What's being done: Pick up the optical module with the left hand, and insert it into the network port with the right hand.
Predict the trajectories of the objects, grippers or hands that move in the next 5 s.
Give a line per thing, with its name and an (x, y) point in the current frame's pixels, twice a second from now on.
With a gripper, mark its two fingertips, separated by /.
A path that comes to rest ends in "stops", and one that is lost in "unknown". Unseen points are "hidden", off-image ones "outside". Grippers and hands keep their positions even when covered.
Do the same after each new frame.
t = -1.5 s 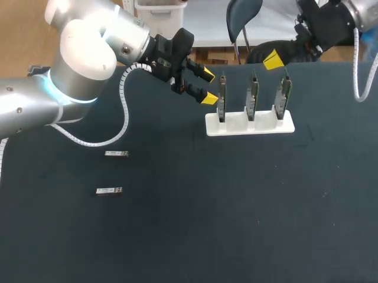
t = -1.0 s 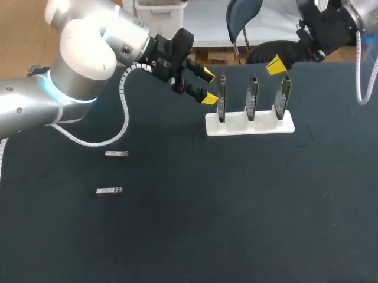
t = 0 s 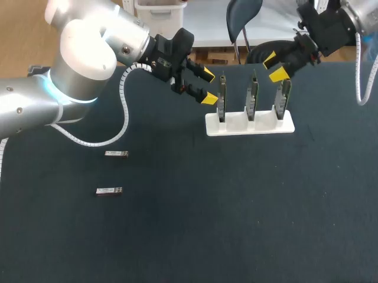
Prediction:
robot's left gripper: (213, 80)/(215, 100) (213, 79)/(215, 100) (193, 84)/(196, 105) (154, 102)/(155, 126) (118, 124)/(116, 151) (112, 133)/(106, 160) (113, 141)/(109, 168) (112, 143)/(107, 169) (113, 145)/(108, 171) (112, 148)/(107, 173) (111, 154)/(109, 166)

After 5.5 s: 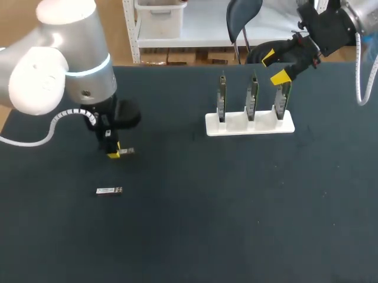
silver optical module: (123, 152) (142, 83) (190, 28) (216, 31) (239, 35) (250, 39) (255, 44) (256, 49) (258, 51) stops
robot's left gripper: (115, 153)/(115, 157) (136, 90)/(137, 94) (183, 35)/(185, 38) (218, 34)/(220, 37) (239, 43)/(239, 46) (250, 45)/(251, 48) (254, 51)/(255, 54) (256, 57)/(256, 60) (256, 58)/(257, 61) stops

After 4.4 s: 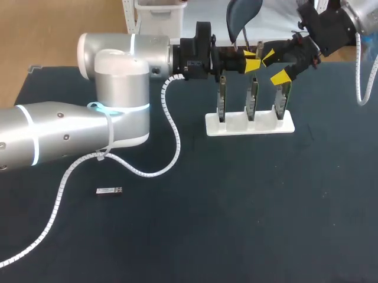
robot's left gripper: (258, 59)/(259, 62) (258, 60)/(259, 63) (258, 60)/(258, 63) (258, 60)/(258, 63) (258, 60)/(258, 63) (258, 60)/(258, 63) (258, 60)/(258, 63) (258, 60)/(258, 63) (257, 60)/(258, 63) (256, 55)/(260, 69) (252, 53)/(259, 74)
robot's right gripper: (272, 81)/(264, 64) (272, 81)/(264, 64) (272, 81)/(264, 64) (271, 63)/(264, 44) (269, 58)/(260, 38) (264, 57)/(256, 38) (261, 56)/(254, 37) (259, 56)/(252, 38) (256, 49)/(255, 45) stops

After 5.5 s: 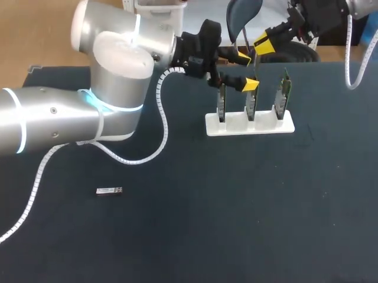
silver optical module: (257, 55) (256, 56) (256, 56) (256, 57) (256, 57) (255, 61) (255, 67) (254, 68) (253, 69) (254, 71) (255, 73)
robot's left gripper: (249, 62)/(255, 84) (246, 68)/(253, 89) (244, 70)/(250, 91) stops
robot's right gripper: (256, 50)/(255, 47) (256, 50)/(255, 47) (256, 51)/(254, 48) (255, 52)/(254, 49) (256, 52)/(254, 49) (256, 54)/(255, 51) (255, 62)/(254, 60) (255, 63)/(254, 61) (253, 66)/(252, 63) (254, 68)/(250, 57) (258, 64)/(251, 47)

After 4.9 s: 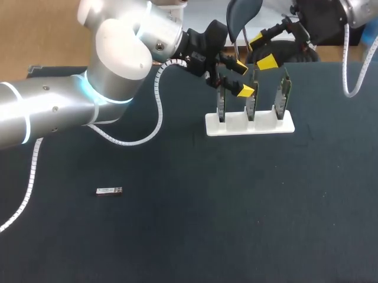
silver optical module: (255, 73) (255, 73) (255, 74) (254, 79) (253, 82) stops
robot's right gripper: (258, 66)/(250, 47) (256, 58)/(253, 52) (254, 59)/(254, 59) (254, 67)/(254, 67) (253, 71)/(253, 71) (252, 71)/(252, 71) (264, 54)/(264, 54) (297, 62)/(297, 62) (302, 70)/(302, 69) (303, 70)/(303, 70) (303, 71)/(300, 67)

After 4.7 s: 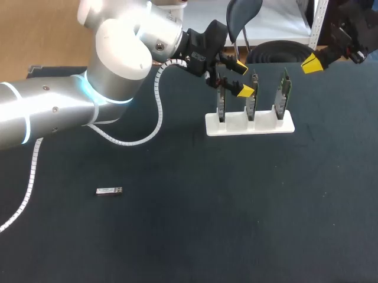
robot's left gripper: (246, 72)/(251, 92) (246, 72)/(251, 92) (249, 66)/(253, 87) (223, 44)/(225, 70) (159, 78)/(162, 105) (114, 144)/(117, 175) (98, 174)/(98, 207) (97, 177)/(97, 208) (100, 176)/(99, 207) (99, 178)/(98, 208) (101, 182)/(100, 211)
robot's right gripper: (303, 69)/(303, 69) (305, 73)/(299, 65) (308, 78)/(296, 60) stops

